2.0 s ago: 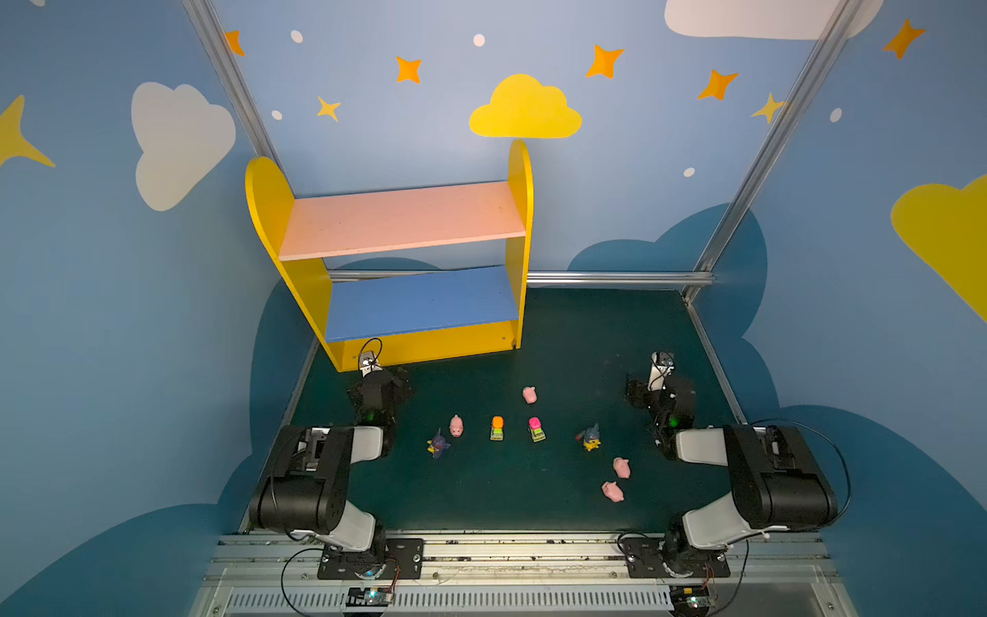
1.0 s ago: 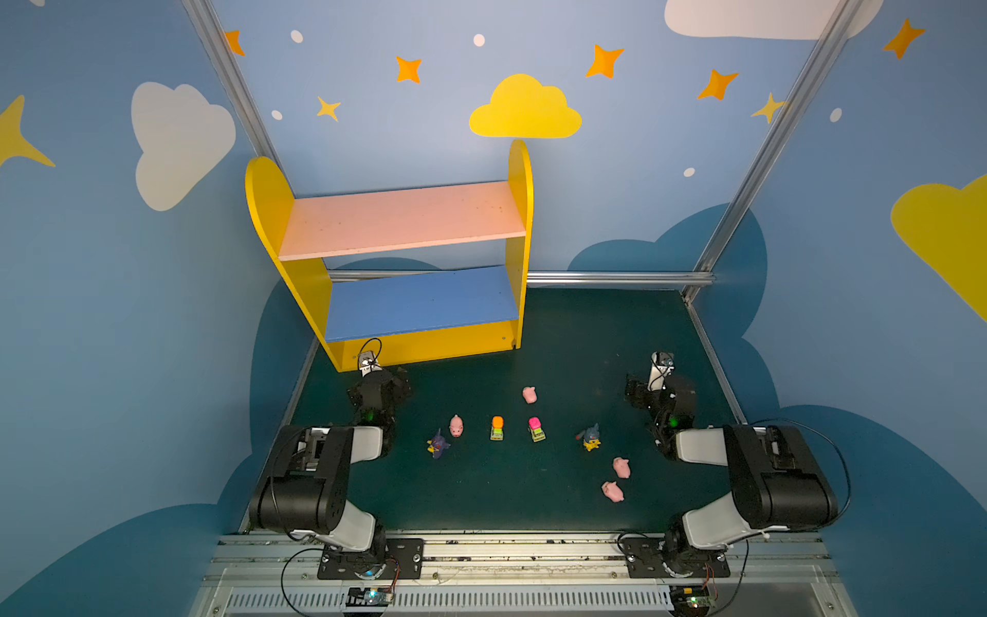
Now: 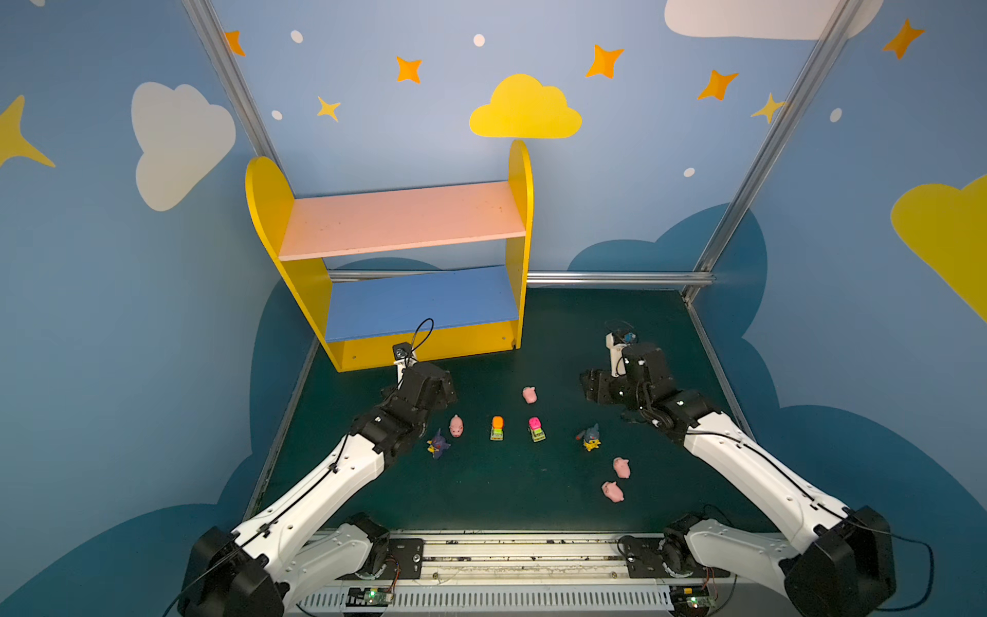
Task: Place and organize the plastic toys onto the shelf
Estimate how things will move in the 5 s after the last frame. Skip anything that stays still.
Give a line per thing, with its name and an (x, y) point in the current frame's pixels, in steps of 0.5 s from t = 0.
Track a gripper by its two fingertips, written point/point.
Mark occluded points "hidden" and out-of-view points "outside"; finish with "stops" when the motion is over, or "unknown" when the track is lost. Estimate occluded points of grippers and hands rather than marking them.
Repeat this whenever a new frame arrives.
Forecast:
orange and green toy truck: (497, 429) (497, 429) (497, 429) (492, 424) (480, 410) (469, 397) (457, 387) (444, 380) (436, 375) (430, 369) (429, 361)
left gripper: (412, 392)/(450, 395) (403, 414)/(439, 419) (394, 425)/(428, 432) (386, 425)/(420, 435) (383, 424)/(417, 434) (380, 423)/(414, 434) (377, 424)/(411, 435) stops
right gripper: (589, 390)/(629, 387) (541, 415)/(571, 407) (505, 426)/(528, 419) (486, 423)/(503, 421) (477, 409)/(490, 410) (467, 394)/(478, 399) (455, 383)/(465, 390) (443, 373)/(451, 383) (433, 367)/(441, 378) (427, 362)/(435, 373) (426, 355)/(433, 366)

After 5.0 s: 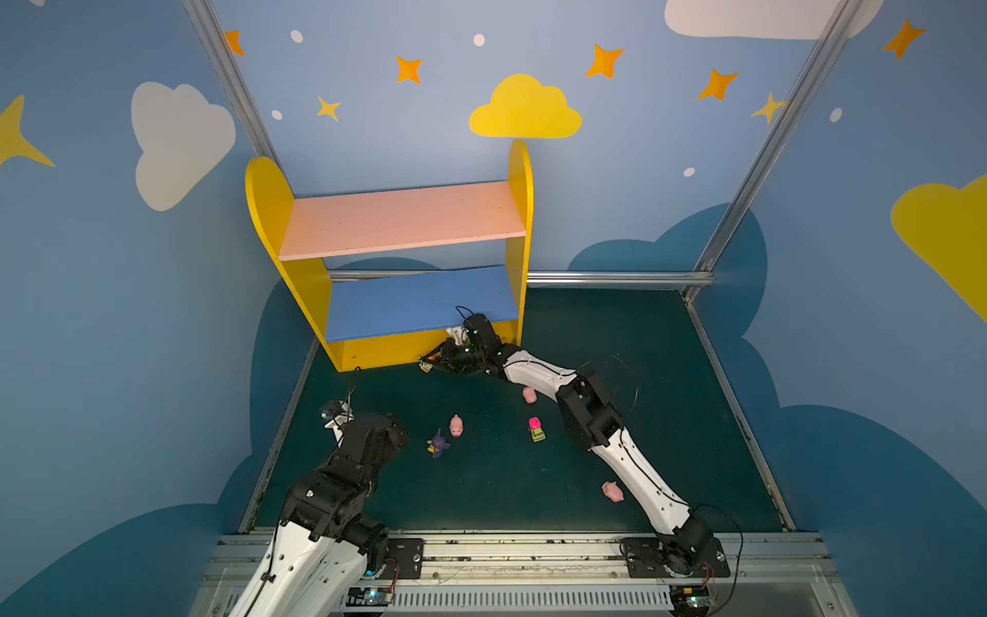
orange and green toy truck: (429, 361) (432, 356) (436, 350) (437, 345) (438, 342) (437, 342) (438, 344) (436, 345) stops
right gripper: (426, 355)/(433, 366) (429, 350)/(436, 361) (432, 344)/(440, 355) (434, 340)/(440, 351) (434, 338)/(441, 349) (434, 338)/(440, 349) (433, 338)/(440, 349) (433, 339)/(439, 350) (431, 337)/(438, 350) (436, 342)/(444, 355) (443, 367)/(453, 379)

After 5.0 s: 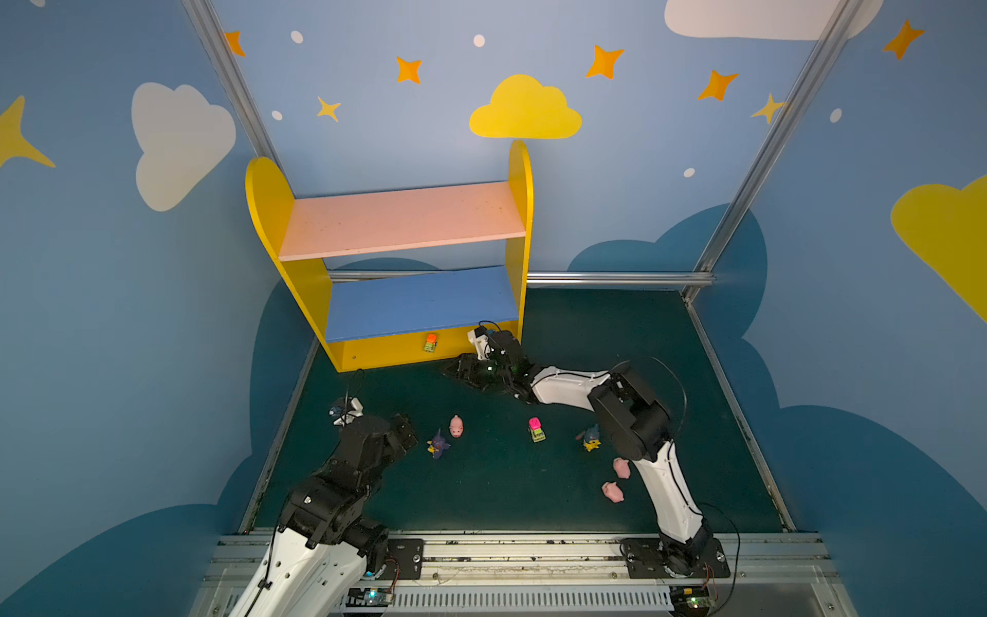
pink and green toy truck: (537, 429) (537, 429) (537, 429) (537, 429) (537, 429) (537, 430) (537, 430) (537, 430) (521, 415) (501, 395) (481, 376)
left gripper: (381, 423)/(413, 435) (410, 427)/(443, 440) (444, 441)/(475, 452) (447, 430)/(478, 441) (436, 425)/(468, 435) (431, 423)/(463, 432) (426, 423)/(460, 433) (422, 425)/(455, 436) (414, 428)/(447, 439) (406, 430)/(438, 443) (395, 432)/(428, 444)
right gripper: (443, 367)/(453, 379) (492, 396)/(507, 407) (531, 437)/(549, 433) (531, 430)/(549, 429) (529, 429)/(548, 428) (530, 430)/(545, 428) (531, 430)/(544, 429) (531, 430)/(544, 429) (516, 412)/(529, 416) (498, 389)/(509, 400) (479, 368)/(488, 380)

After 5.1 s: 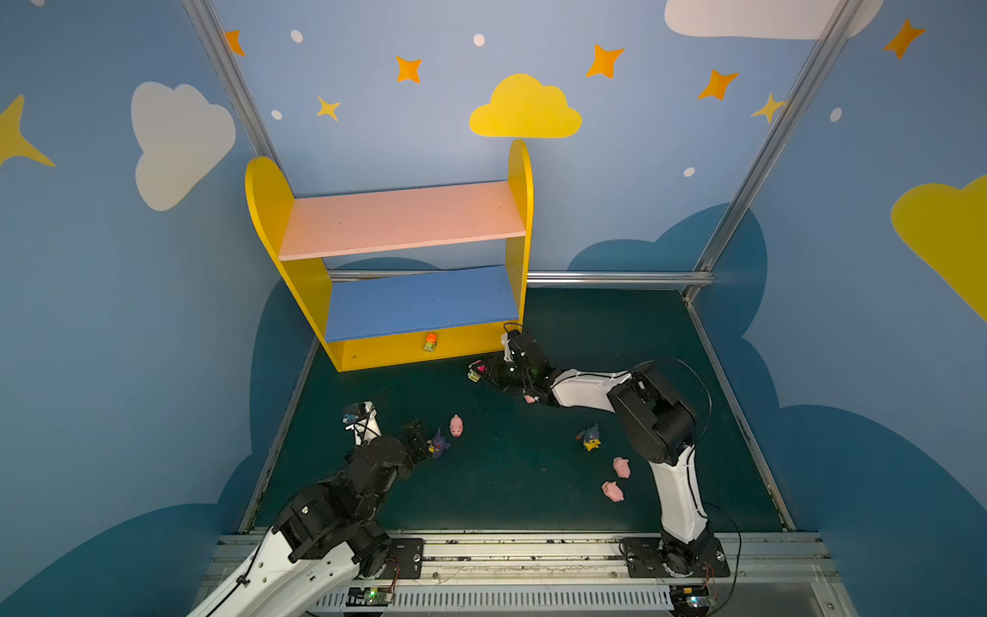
pink and green toy truck: (477, 372) (471, 366) (466, 359) (461, 353) (463, 346) (460, 344) (458, 343) (456, 342) stops
right gripper: (475, 364)/(484, 376) (470, 358)/(479, 370) (465, 353)/(473, 364) (460, 347)/(467, 358) (458, 339)/(466, 350) (455, 338)/(463, 349) (454, 338)/(463, 349) (453, 337)/(462, 349) (452, 335)/(461, 349) (456, 340)/(464, 354) (463, 357)/(473, 370)

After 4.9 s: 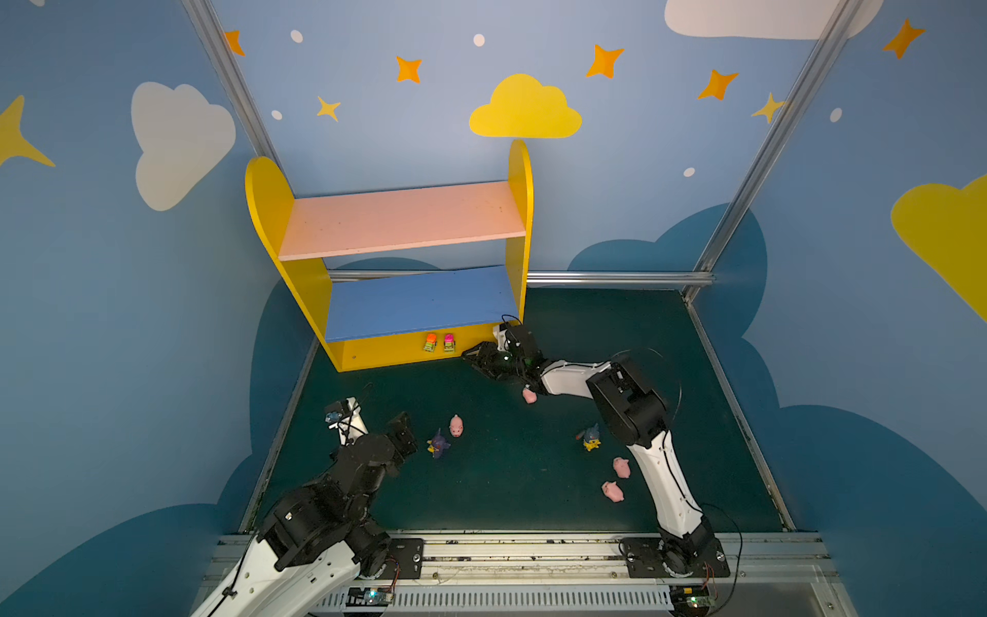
left gripper: (381, 427)/(413, 440) (399, 434)/(431, 445) (418, 455)/(447, 468) (421, 463)/(447, 476) (419, 456)/(444, 468) (417, 449)/(441, 461) (421, 450)/(442, 462) (427, 446)/(446, 459) (430, 443)/(447, 455) stops
right gripper: (463, 353)/(472, 367) (479, 387)/(493, 399) (524, 427)/(540, 438) (543, 435)/(559, 448) (546, 434)/(563, 447) (550, 432)/(566, 446) (556, 432)/(573, 446) stops

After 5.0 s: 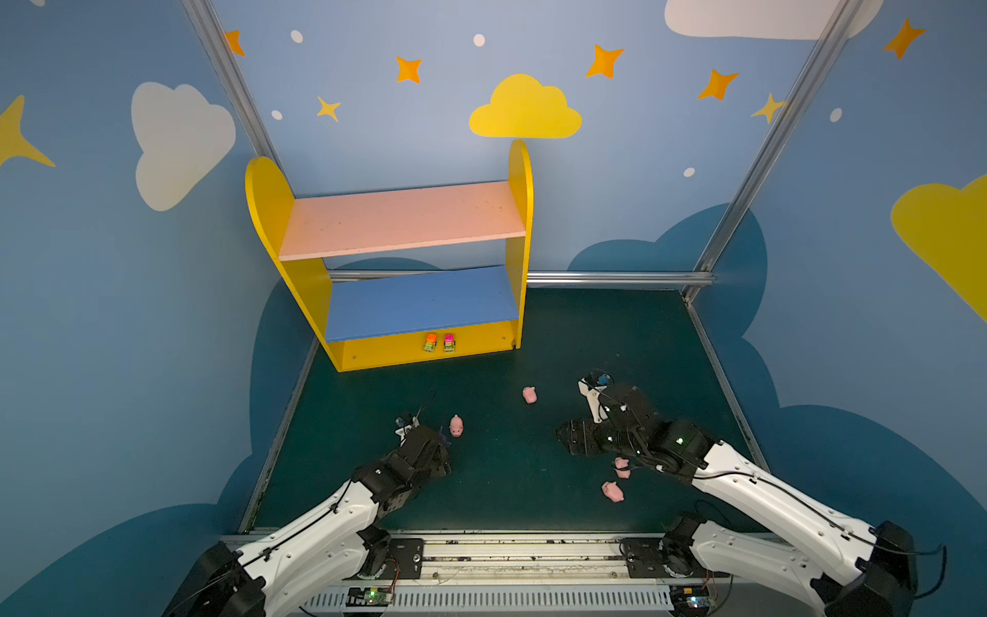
left gripper: (433, 441)/(449, 453) (435, 441)/(450, 453) (441, 443)/(457, 456) (448, 445)/(464, 459) (449, 444)/(468, 455) (414, 430)/(440, 426) (417, 435)/(443, 420) (419, 429)/(456, 412) (419, 431)/(456, 416) (423, 430)/(456, 420) (429, 427)/(450, 420)
right gripper: (558, 432)/(575, 446) (558, 432)/(575, 446) (561, 433)/(578, 447) (564, 434)/(581, 448) (568, 436)/(585, 450) (563, 431)/(580, 445) (536, 408)/(553, 422) (537, 405)/(554, 418) (559, 404)/(578, 416) (569, 403)/(589, 415) (569, 404)/(589, 416)

